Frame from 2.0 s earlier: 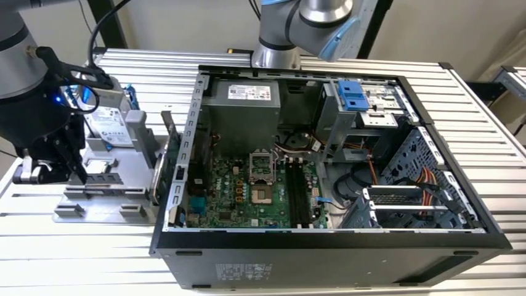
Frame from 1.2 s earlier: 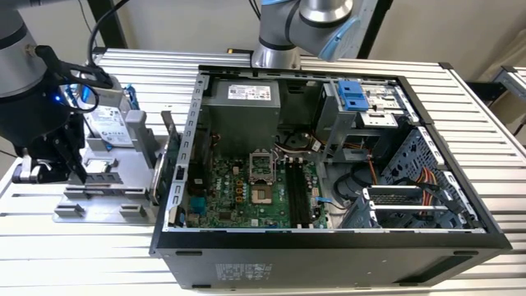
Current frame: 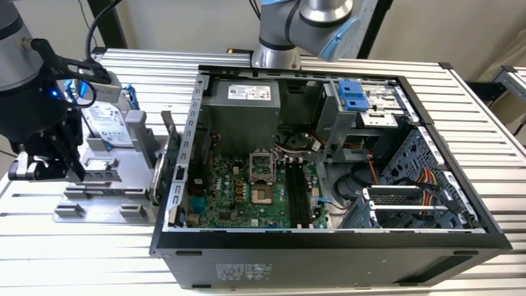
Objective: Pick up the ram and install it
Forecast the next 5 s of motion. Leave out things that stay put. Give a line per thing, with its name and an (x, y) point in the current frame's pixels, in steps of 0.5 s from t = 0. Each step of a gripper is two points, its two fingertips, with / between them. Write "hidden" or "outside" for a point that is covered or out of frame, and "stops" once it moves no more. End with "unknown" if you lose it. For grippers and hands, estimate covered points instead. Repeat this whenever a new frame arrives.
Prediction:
RAM stick: (75, 176) (74, 175) (73, 173) (73, 173) (72, 173) (72, 172) (71, 172) (71, 171) (70, 170) stops

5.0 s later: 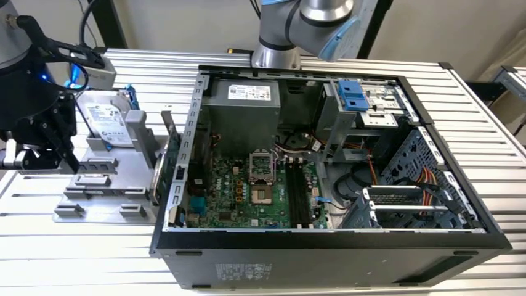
RAM stick: (67, 167) (67, 166) (66, 165) (65, 164) (64, 164) (63, 163) (62, 162) (61, 161) (60, 159) (58, 157) (57, 156)
gripper: (71, 169)/(71, 169) (70, 167)/(70, 167) (69, 166)/(69, 166) (69, 165)/(69, 165) (68, 165)/(68, 165) (68, 164)/(68, 164) (67, 164)/(67, 164) (66, 162)/(66, 162) (65, 160)/(65, 160) (63, 158)/(63, 158) (62, 157)/(62, 157)

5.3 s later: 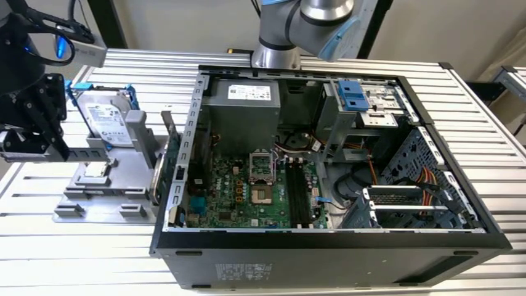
RAM stick: (56, 155) (55, 153) (54, 152) (52, 151) (52, 150) (51, 149) stops

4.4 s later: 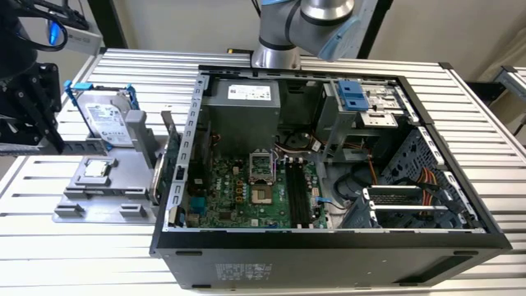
RAM stick: (49, 148) (48, 147) (47, 145) (45, 143) (42, 140) (39, 136) (36, 133) (34, 130) (32, 128) stops
gripper: (56, 149)/(56, 149) (55, 148)/(55, 148) (54, 146)/(54, 146) (52, 144)/(52, 144) (50, 140)/(50, 140) (47, 137)/(47, 137) (45, 134)/(45, 134) (43, 131)/(43, 131) (42, 129)/(42, 129) stops

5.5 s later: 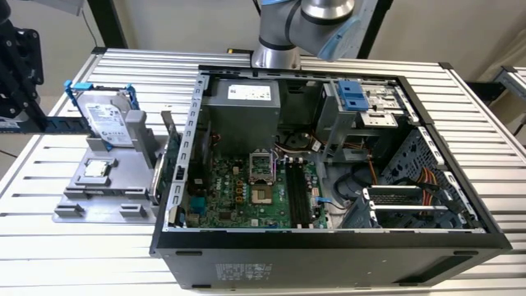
RAM stick: (29, 125) (30, 125) (31, 125) (33, 125) (40, 125) (45, 125) (49, 125) (52, 125) (55, 125) (58, 125) (61, 125)
gripper: (39, 126)/(39, 126) (39, 126)/(39, 126) (40, 126)/(40, 126) (44, 126)/(44, 126) (50, 126)/(50, 126) (56, 126)/(56, 126) (59, 126)/(59, 126) (62, 126)/(62, 126) (66, 126)/(66, 126) (69, 127)/(69, 127) (72, 127)/(72, 127)

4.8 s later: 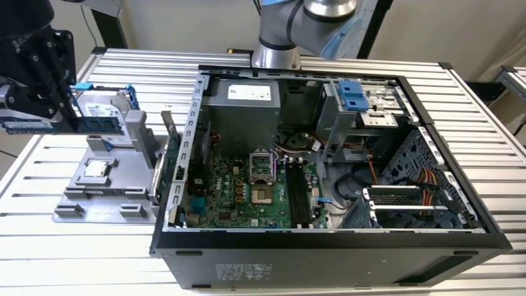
RAM stick: (60, 125) (62, 125) (64, 125) (67, 126) (68, 126) (70, 126) (73, 126) (76, 126) (83, 126) (89, 126) (95, 126)
gripper: (71, 127)/(71, 127) (74, 127)/(74, 127) (76, 127)/(76, 127) (78, 127)/(78, 127) (80, 127)/(80, 127) (81, 127)/(81, 127) (83, 127)/(83, 127) (88, 127)/(88, 127) (96, 127)/(96, 127) (102, 127)/(102, 127) (107, 127)/(107, 127)

